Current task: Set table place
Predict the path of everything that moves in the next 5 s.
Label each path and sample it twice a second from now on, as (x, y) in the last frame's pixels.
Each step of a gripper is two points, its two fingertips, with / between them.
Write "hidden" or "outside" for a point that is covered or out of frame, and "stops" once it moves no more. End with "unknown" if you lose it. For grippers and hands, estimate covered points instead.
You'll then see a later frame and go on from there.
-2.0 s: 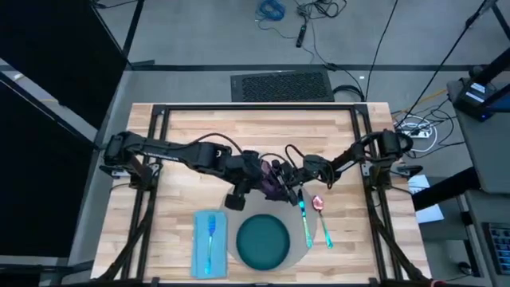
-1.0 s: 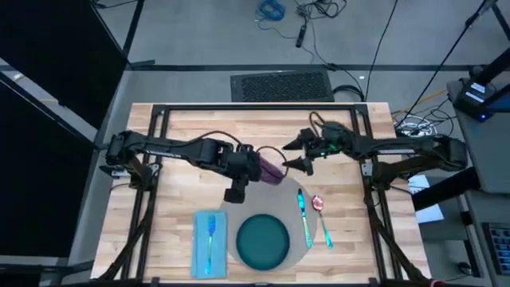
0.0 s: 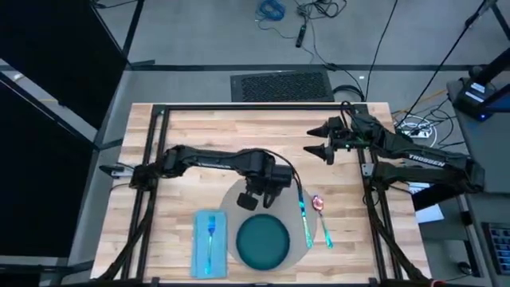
purple cup: hidden hidden hidden hidden hidden (267, 183) (267, 183) (267, 183) (282, 178) (301, 168) (306, 161)
left gripper: (269, 180)/(268, 184) (269, 180)/(267, 184) (269, 179)/(266, 185) (269, 176)/(264, 187) (246, 161)/(243, 174) (211, 140)/(210, 152) (210, 145)/(211, 154) (209, 151)/(210, 160) (208, 155)/(210, 164) stops
right gripper: (306, 132)/(303, 148) (306, 132)/(303, 148) (306, 132)/(303, 148) (306, 132)/(303, 148) (299, 142)/(295, 156) (287, 158)/(283, 169) (275, 173)/(279, 178) (272, 173)/(275, 177) (283, 170)/(286, 173) (301, 160)/(304, 164) (305, 155)/(308, 158)

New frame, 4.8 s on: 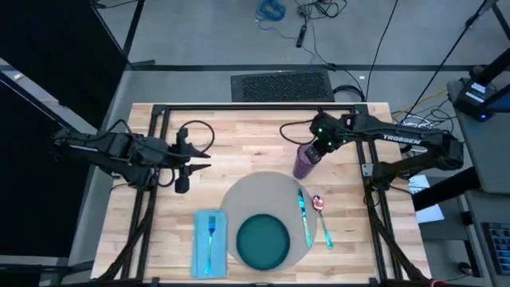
left gripper: (211, 157)/(212, 165) (212, 158)/(212, 166) (212, 159)/(212, 168) (212, 159)/(212, 168) (212, 157)/(212, 165) (208, 148)/(209, 157) (196, 131)/(199, 139) (197, 140)/(199, 147) (202, 141)/(204, 148) (193, 140)/(196, 147) (193, 147)/(196, 153)
right gripper: (305, 155)/(308, 158) (305, 156)/(308, 159) (304, 157)/(308, 161) (304, 155)/(310, 161) (312, 154)/(316, 163) (325, 163)/(325, 173) (329, 189)/(336, 200) (326, 183)/(331, 195) (319, 175)/(321, 187) (316, 178)/(319, 189) (316, 181)/(319, 191)

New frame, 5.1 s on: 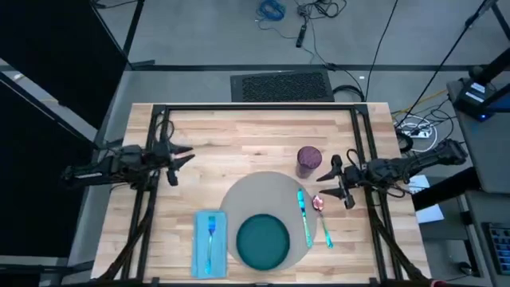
left gripper: (194, 148)/(196, 155) (197, 150)/(199, 157) (200, 152)/(201, 160) stops
right gripper: (316, 181)/(319, 191) (316, 181)/(319, 192) (316, 181)/(319, 192) (316, 180)/(318, 191) (316, 180)/(318, 191) (316, 180)/(318, 191) (314, 174)/(316, 186) (314, 159)/(313, 169) stops

